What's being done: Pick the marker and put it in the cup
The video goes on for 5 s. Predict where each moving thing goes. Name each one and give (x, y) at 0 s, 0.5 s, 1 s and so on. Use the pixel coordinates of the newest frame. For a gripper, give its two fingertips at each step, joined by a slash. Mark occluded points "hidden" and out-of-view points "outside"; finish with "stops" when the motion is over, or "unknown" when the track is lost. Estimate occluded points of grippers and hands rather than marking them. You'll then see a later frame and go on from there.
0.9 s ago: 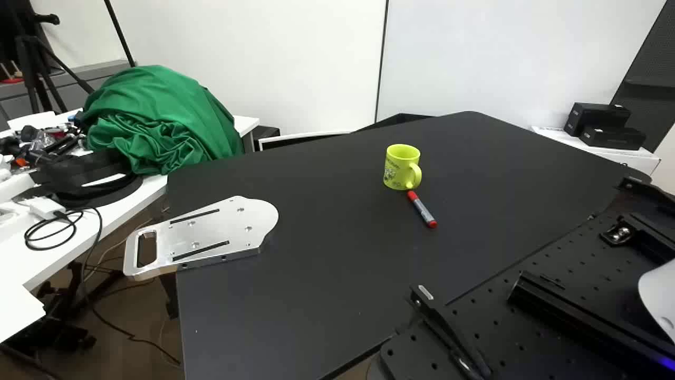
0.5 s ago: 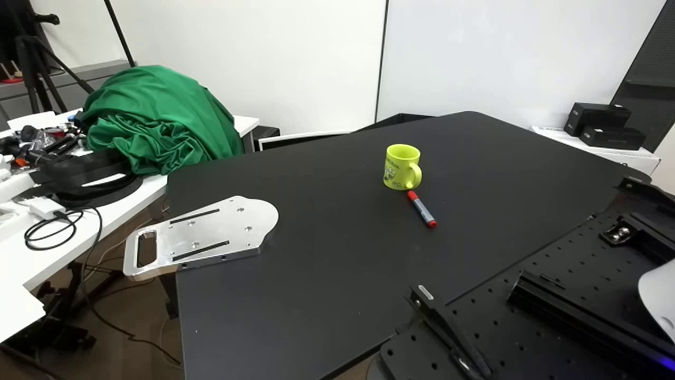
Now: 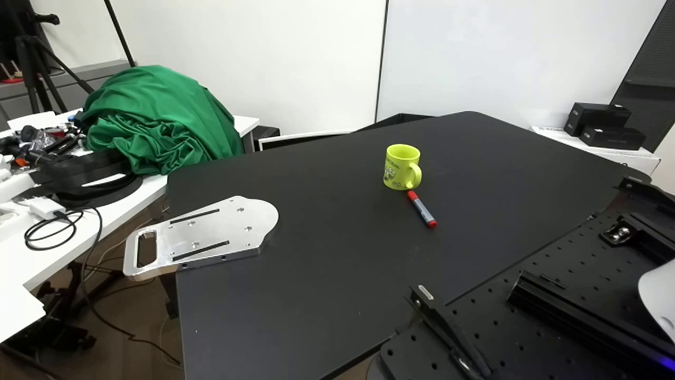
gripper: outside outside outside (453, 13)/(411, 16) (447, 90)/(409, 93) (451, 118)/(415, 124) (452, 124)/(416, 129) (454, 159)/(420, 165) (443, 176)/(411, 182) (431, 188)/(399, 194) (441, 200)/(409, 208)

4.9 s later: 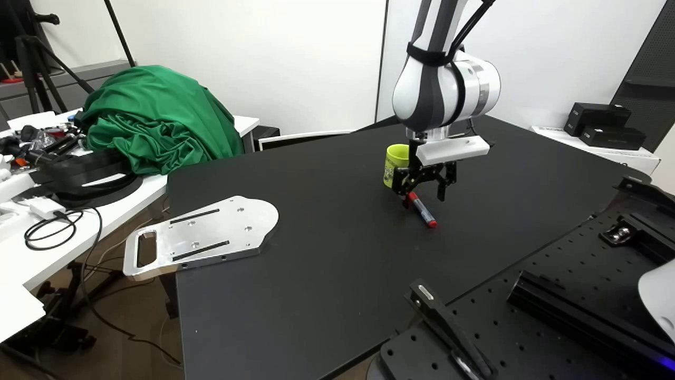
red-capped marker: (422, 209) (425, 208) (431, 207) (439, 198) (447, 170) (432, 133) (419, 119) (407, 125) (397, 138) (398, 151) (399, 163)
gripper: (438, 198)/(406, 205) (437, 206)/(414, 211) (435, 207)/(426, 208) (444, 203)/(434, 204) (454, 177)/(442, 178) (436, 140)/(425, 138) (423, 126)/(413, 122) (409, 132)/(402, 128) (398, 145)/(391, 141) (401, 155)/(394, 151) (400, 154)/(382, 142)

